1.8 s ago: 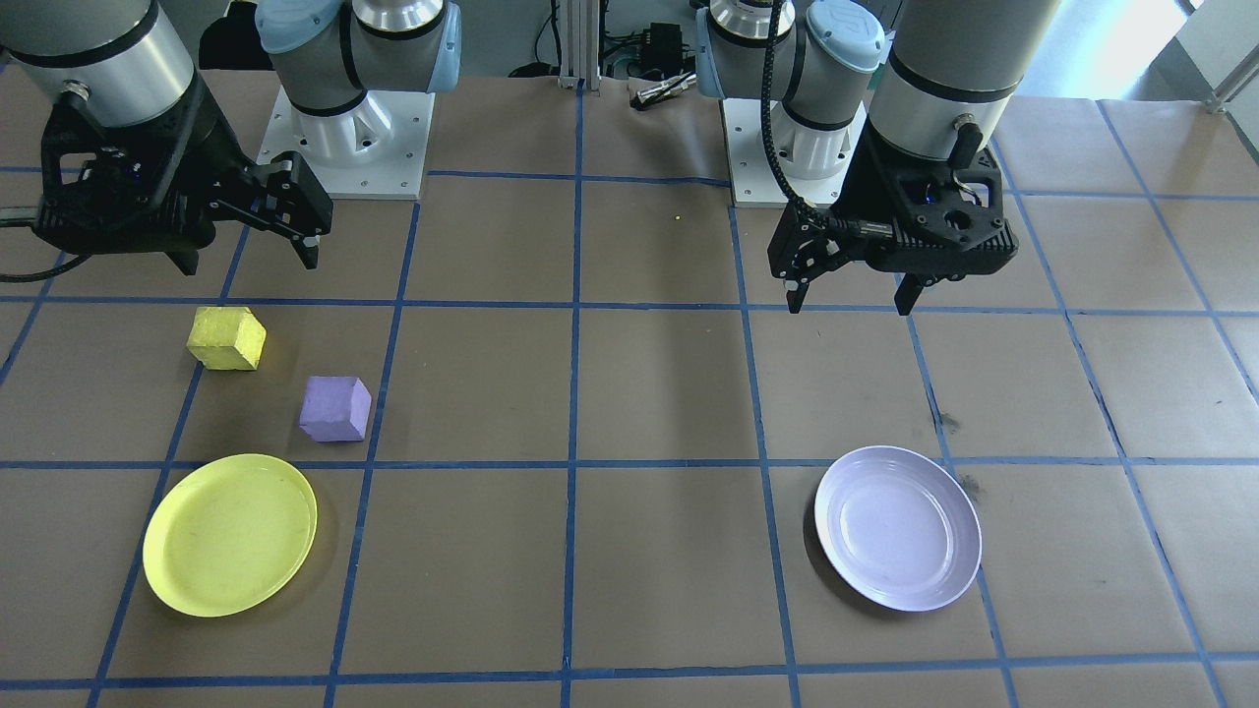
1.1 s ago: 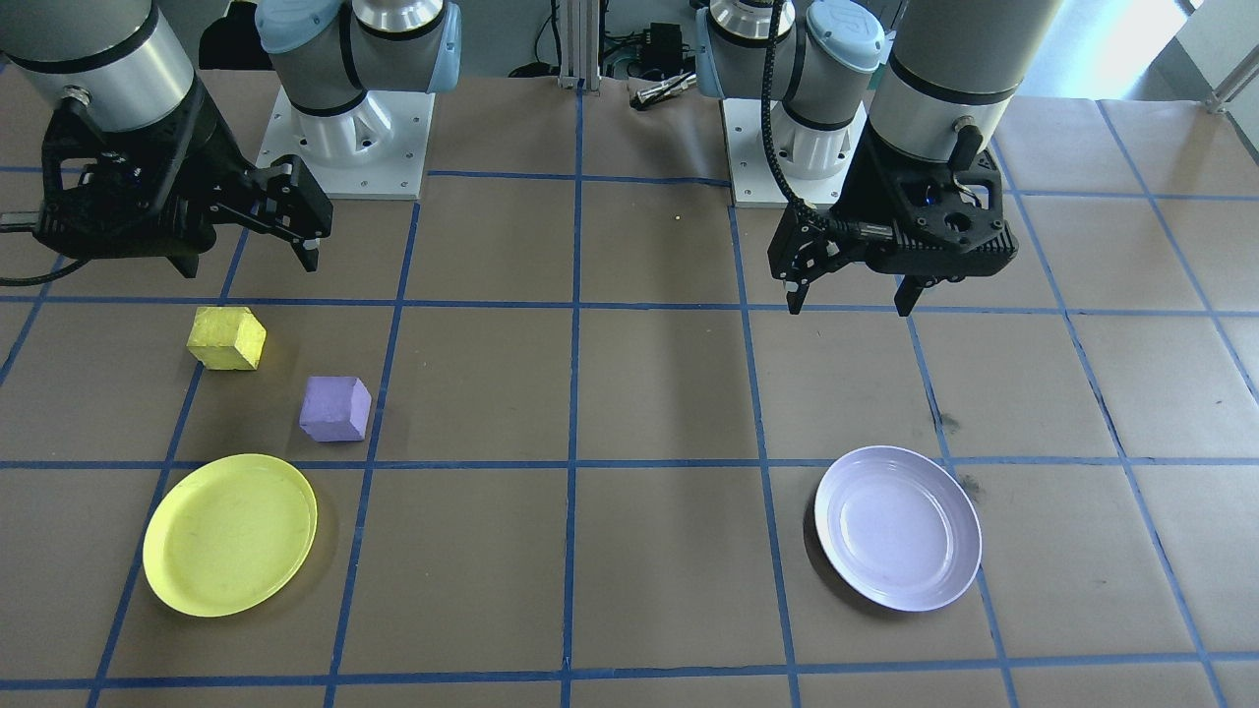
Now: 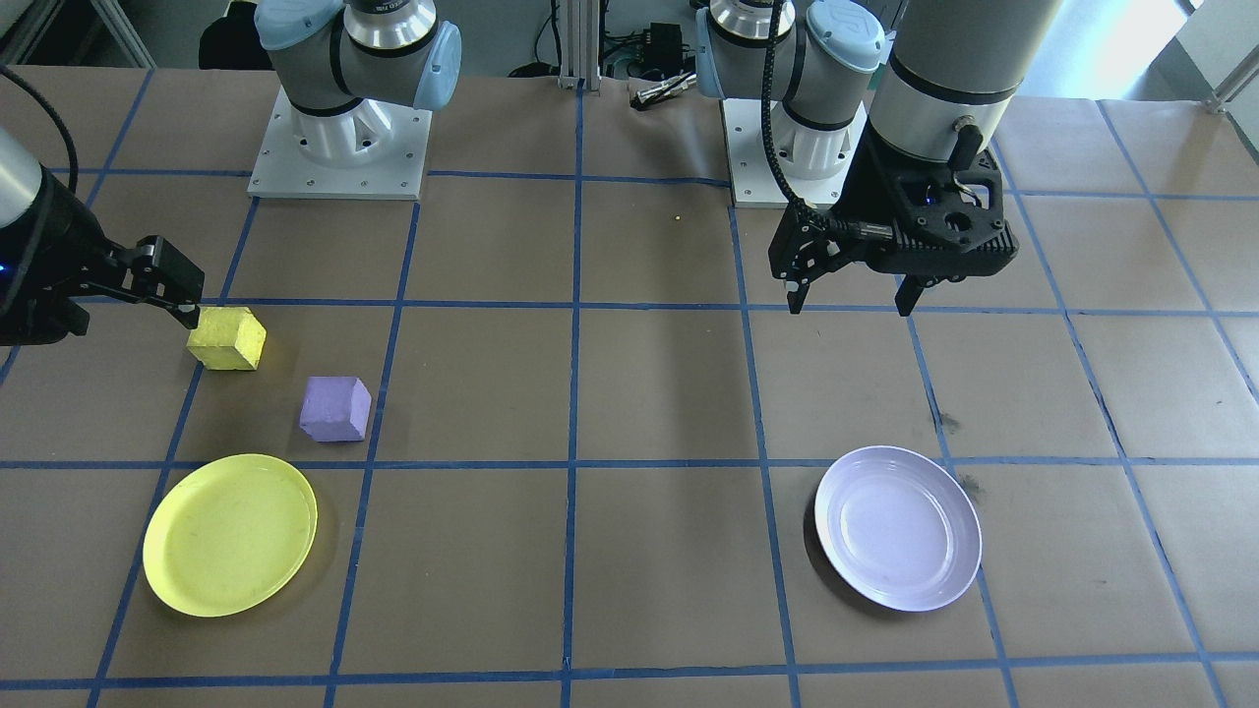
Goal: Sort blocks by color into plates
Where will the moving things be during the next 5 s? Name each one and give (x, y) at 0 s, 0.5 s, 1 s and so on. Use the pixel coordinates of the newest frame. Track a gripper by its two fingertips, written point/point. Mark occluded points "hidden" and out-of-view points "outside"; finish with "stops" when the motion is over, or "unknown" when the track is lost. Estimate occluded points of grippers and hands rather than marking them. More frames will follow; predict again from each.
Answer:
yellow block: (226, 338) (226, 338) (226, 338) (226, 338) (224, 384) (220, 440) (217, 497) (222, 517) stops
left gripper: (193, 326)/(73, 332) (207, 336)/(103, 342) (227, 334)/(137, 341) (248, 331)/(170, 340) (251, 375)/(176, 386) (251, 431)/(175, 442) (250, 487)/(173, 499) (262, 504)/(168, 516) (299, 463)/(197, 475) (339, 426)/(243, 436) (379, 400)/(295, 408)

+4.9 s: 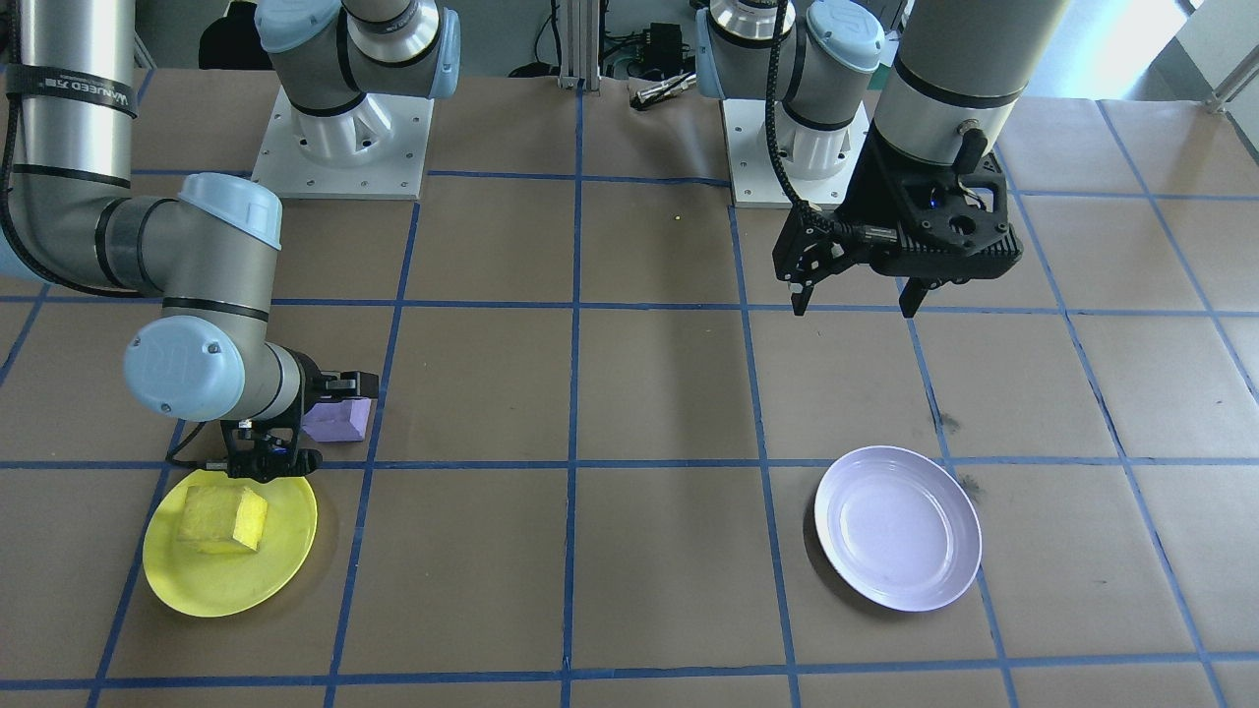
purple block: (334, 407) (382, 403) (430, 398) (493, 394) (589, 390) (655, 389) stops
left gripper: (372, 401)/(287, 409) (418, 395)/(339, 403) (463, 388)/(390, 397) (525, 384)/(456, 392) (623, 385)/(555, 388) (690, 385)/(617, 385) (690, 384)/(601, 385) (589, 376)/(487, 378) (435, 361)/(326, 362) (393, 324)/(285, 316) (350, 287)/(244, 271)
right gripper: (799, 313)/(907, 315) (796, 313)/(902, 314) (793, 313)/(898, 313) (791, 313)/(894, 313) (790, 314)/(892, 314) (789, 316)/(891, 316) (790, 322)/(891, 321) (758, 340)/(859, 340) (706, 366)/(808, 368) (674, 379)/(768, 382) (641, 393)/(728, 397)

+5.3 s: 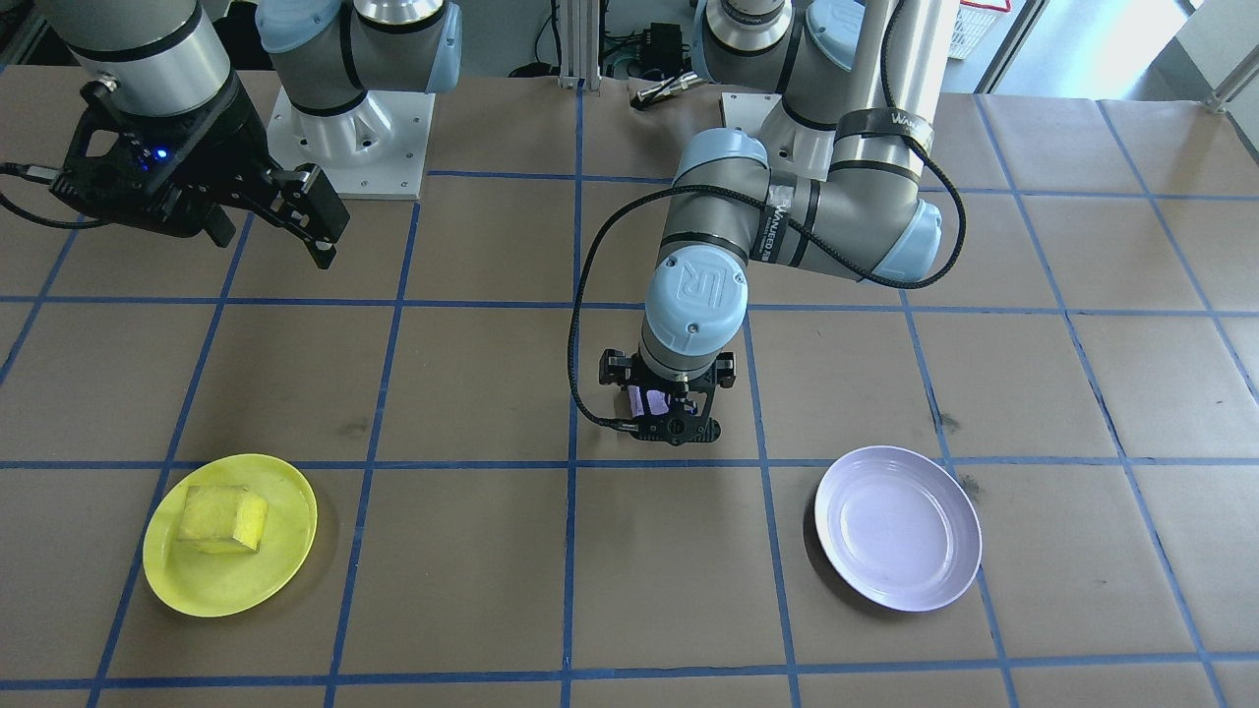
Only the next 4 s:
purple block: (657, 393) (657, 393) (661, 392) (667, 390) (751, 435) (842, 482) (895, 512) (888, 525) (882, 538)
left gripper: (325, 265)/(220, 244) (325, 265)/(220, 244) (325, 265)/(220, 243) (325, 265)/(220, 242) (318, 239)/(214, 218) (314, 213)/(209, 194) (313, 199)/(207, 179) (314, 194)/(208, 174) (314, 189)/(208, 169)
right gripper: (622, 401)/(704, 405) (626, 404)/(698, 408) (631, 402)/(697, 406) (638, 396)/(703, 400) (723, 434)/(789, 440) (818, 473)/(883, 484) (878, 491)/(946, 505) (878, 478)/(961, 491) (879, 465)/(976, 477)

